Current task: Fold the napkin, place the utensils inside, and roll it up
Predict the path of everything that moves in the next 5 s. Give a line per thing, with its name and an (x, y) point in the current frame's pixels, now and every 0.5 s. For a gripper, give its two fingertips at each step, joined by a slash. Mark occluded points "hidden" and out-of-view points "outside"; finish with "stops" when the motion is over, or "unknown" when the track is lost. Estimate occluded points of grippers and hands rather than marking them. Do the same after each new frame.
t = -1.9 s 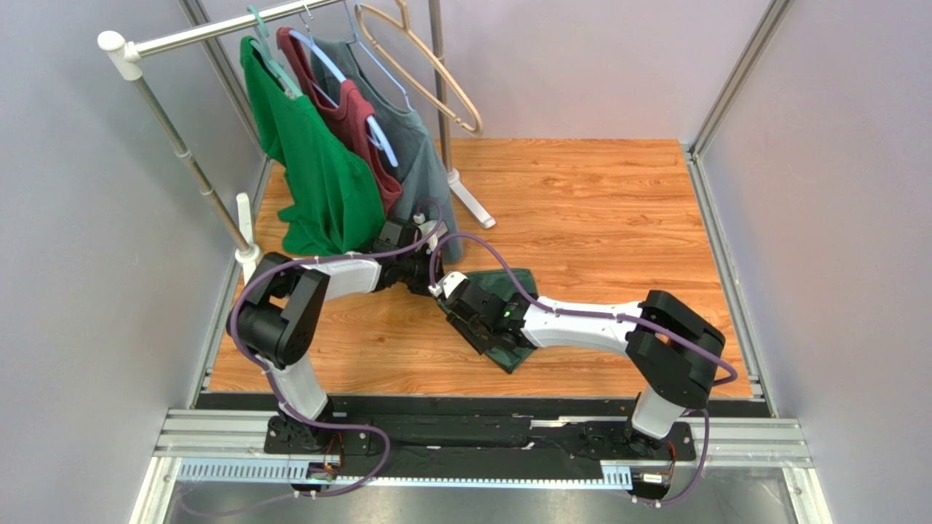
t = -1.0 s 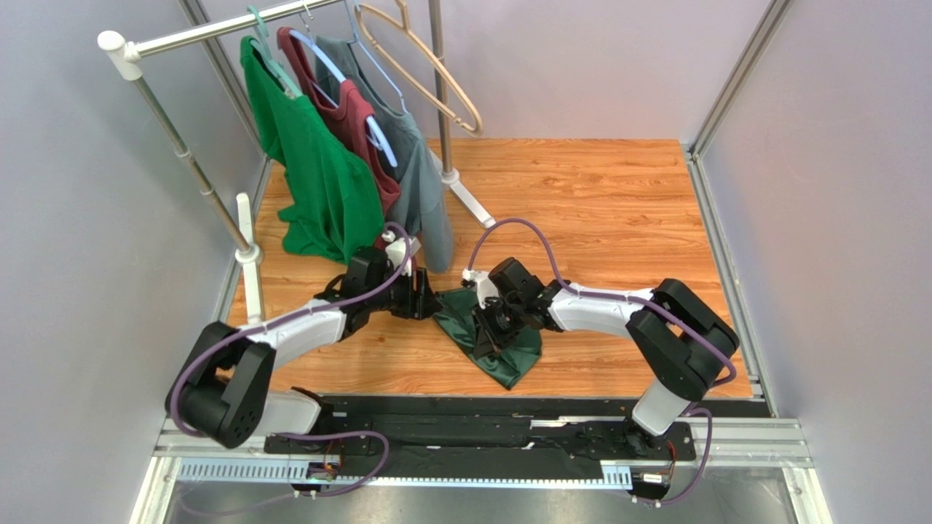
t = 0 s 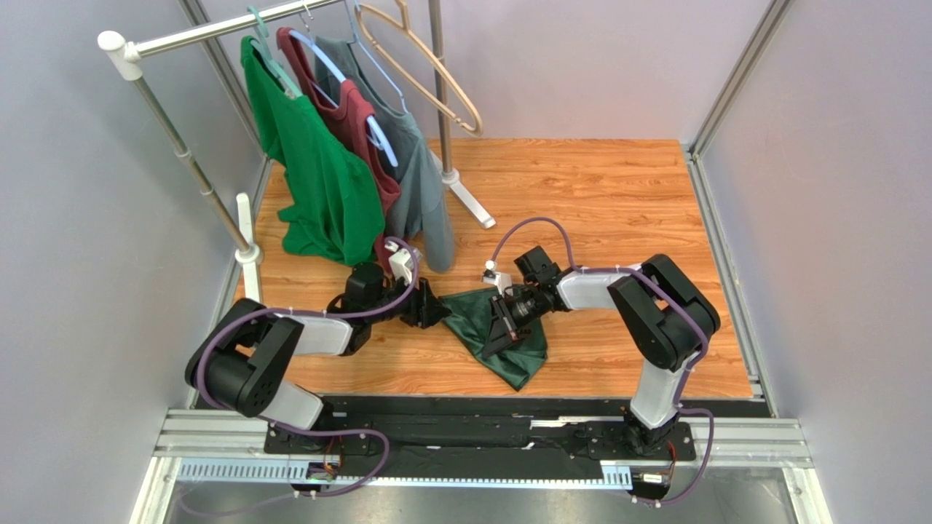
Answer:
robot's left gripper: (439, 305)/(451, 311) (452, 302)/(452, 302) (451, 301)/(451, 301) (449, 308)/(449, 308) (449, 309)/(449, 309) (449, 309)/(449, 309) (440, 293)/(454, 296) (421, 292)/(437, 296) (436, 290)/(449, 300) (467, 309)/(476, 321) (475, 315)/(484, 328)
robot's right gripper: (484, 353)/(484, 353) (482, 347)/(489, 347) (481, 328)/(498, 317) (477, 355)/(493, 339) (478, 368)/(492, 352) (476, 360)/(490, 347) (475, 350)/(475, 350) (466, 351)/(466, 351) (471, 358)/(471, 358) (478, 349)/(478, 349) (486, 341)/(486, 341)

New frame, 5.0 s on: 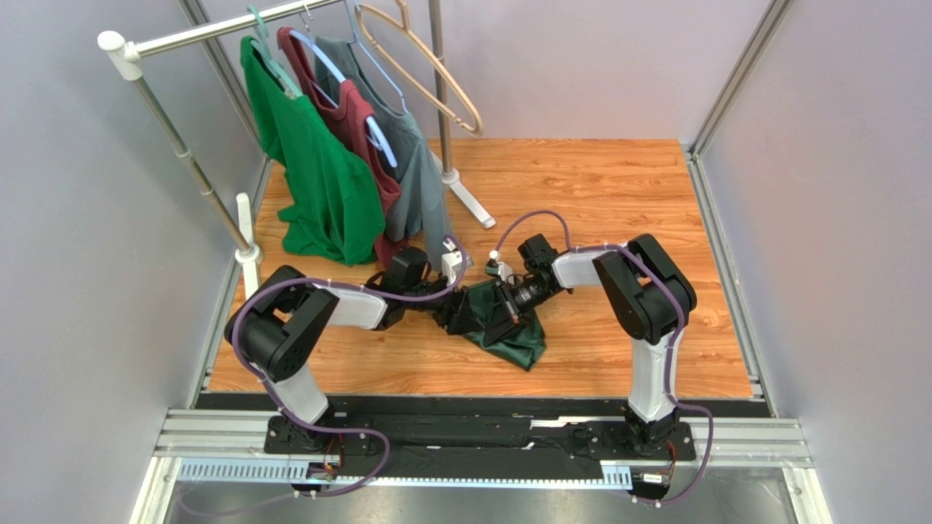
dark green napkin: (504, 323) (505, 322) (508, 322) (508, 322) (507, 320) (505, 316) (501, 314) (495, 316) (494, 316) (488, 316) (483, 318)
robot's left gripper: (475, 316)/(484, 329) (470, 291)/(482, 308) (480, 313)/(490, 329) (483, 315)/(492, 329) (484, 326)/(486, 328) (489, 326)/(489, 326) (487, 324)/(487, 324) (483, 323)/(483, 323) (482, 324)/(482, 324) (467, 305)/(479, 309) (450, 273)/(465, 279)
robot's right gripper: (486, 341)/(486, 341) (490, 337)/(490, 337) (491, 336)/(491, 336) (491, 336)/(491, 336) (491, 336)/(491, 336) (500, 311)/(511, 311) (518, 332)/(534, 325) (500, 346)/(514, 333) (498, 347)/(508, 337) (502, 339)/(502, 339) (489, 342)/(490, 342)

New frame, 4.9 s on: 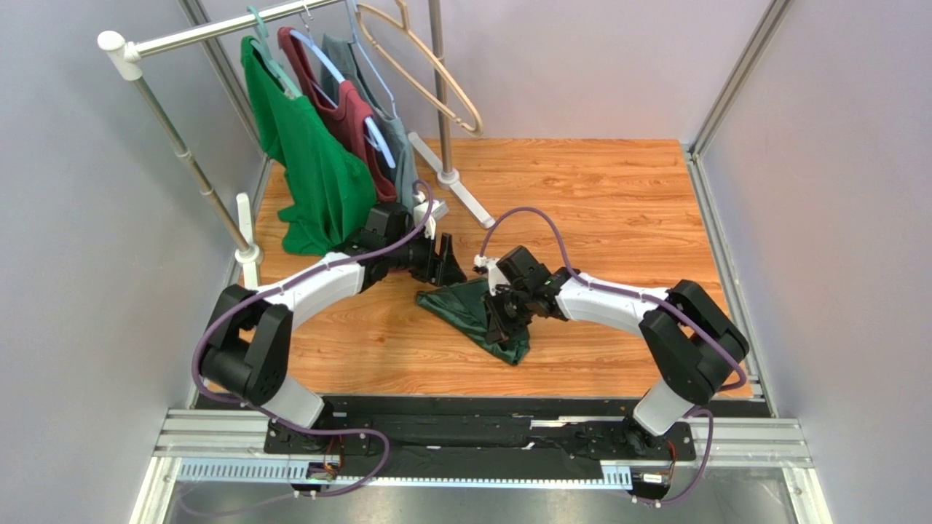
dark green napkin: (482, 317) (490, 322) (494, 323) (496, 323) (497, 323) (495, 321) (495, 322) (495, 321) (493, 323) (491, 333) (494, 337)
robot's left gripper: (450, 273)/(466, 279) (442, 290)/(456, 298) (441, 291)/(455, 299) (445, 291)/(459, 298) (456, 295)/(462, 298) (457, 301)/(457, 301) (458, 306)/(458, 306) (458, 307)/(458, 307) (440, 293)/(460, 296) (424, 291)/(446, 295) (442, 293)/(458, 301)
robot's right gripper: (489, 342)/(490, 342) (493, 348)/(494, 348) (503, 345)/(504, 345) (505, 345)/(506, 345) (508, 344)/(508, 344) (505, 321)/(519, 320) (478, 334)/(492, 320) (477, 340)/(489, 324) (482, 331)/(484, 329) (478, 344)/(480, 342) (485, 343)/(487, 343)

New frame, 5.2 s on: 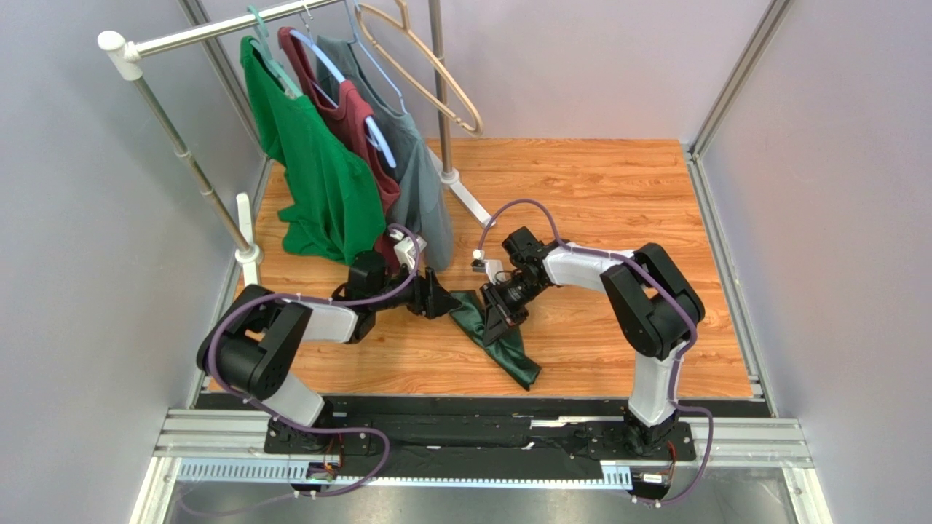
dark green napkin: (495, 336) (497, 338) (498, 339) (495, 339) (494, 339) (492, 339) (489, 340) (482, 342) stops
robot's left gripper: (446, 294)/(461, 302) (464, 300)/(470, 304) (470, 301)/(470, 301) (465, 301)/(465, 301) (462, 303)/(462, 303) (460, 304)/(460, 304) (460, 305)/(460, 305) (447, 289)/(464, 291) (422, 287)/(442, 290) (433, 295)/(450, 302) (438, 306)/(454, 313)
robot's right gripper: (485, 342)/(487, 342) (485, 342)/(486, 342) (486, 329)/(499, 325) (481, 327)/(500, 314) (477, 350)/(495, 336) (473, 350)/(489, 337) (469, 351)/(484, 339) (471, 341)/(473, 340) (462, 346)/(462, 346) stops

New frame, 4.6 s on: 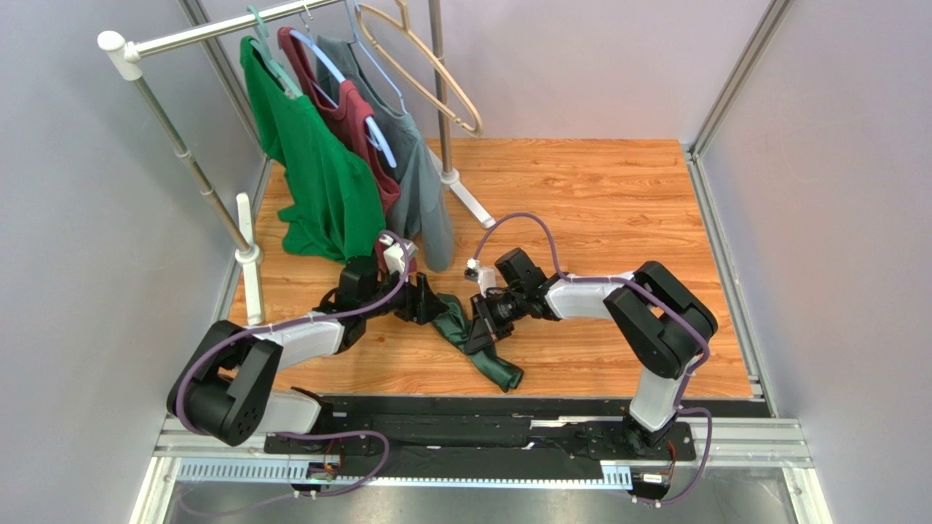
dark green napkin: (476, 342) (479, 341) (481, 341) (484, 342) (485, 342) (485, 342) (486, 339) (489, 337) (500, 327) stops
robot's left gripper: (431, 298)/(448, 306) (442, 311)/(458, 318) (455, 318)/(455, 318) (458, 317)/(458, 317) (459, 319)/(459, 319) (459, 320)/(459, 320) (449, 311)/(462, 313) (423, 297)/(439, 299) (434, 302)/(449, 305) (451, 303)/(465, 307) (470, 304)/(473, 304)
robot's right gripper: (468, 349)/(468, 349) (469, 347)/(469, 347) (471, 345)/(471, 345) (479, 329)/(492, 324) (461, 355)/(479, 336) (468, 357)/(483, 339) (476, 341)/(476, 341) (477, 342)/(477, 342) (492, 330)/(492, 330) stops

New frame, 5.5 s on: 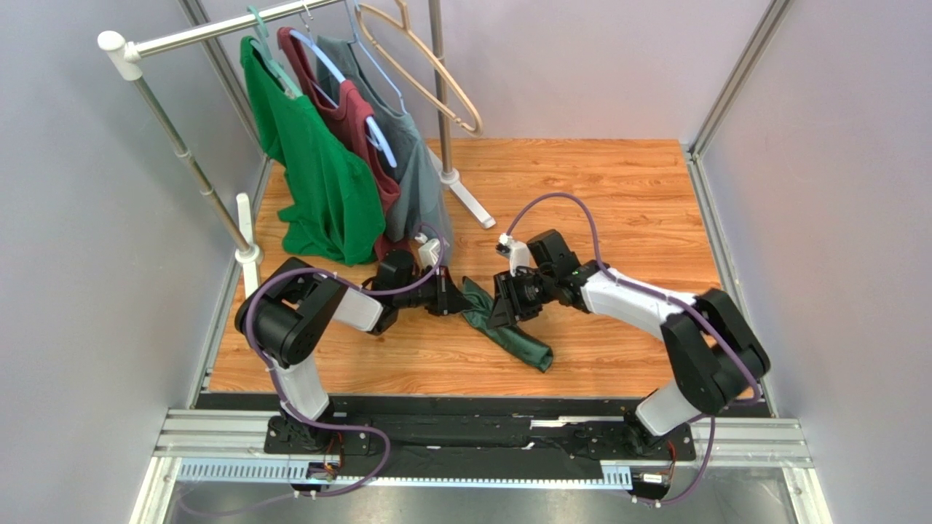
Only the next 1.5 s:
robot's left gripper: (473, 305)/(473, 305) (463, 298)/(480, 302) (420, 281)/(446, 285) (333, 282)/(368, 276)
robot's right gripper: (488, 326)/(497, 322) (506, 315)/(520, 309) (535, 298)/(552, 296) (598, 268)/(618, 271)

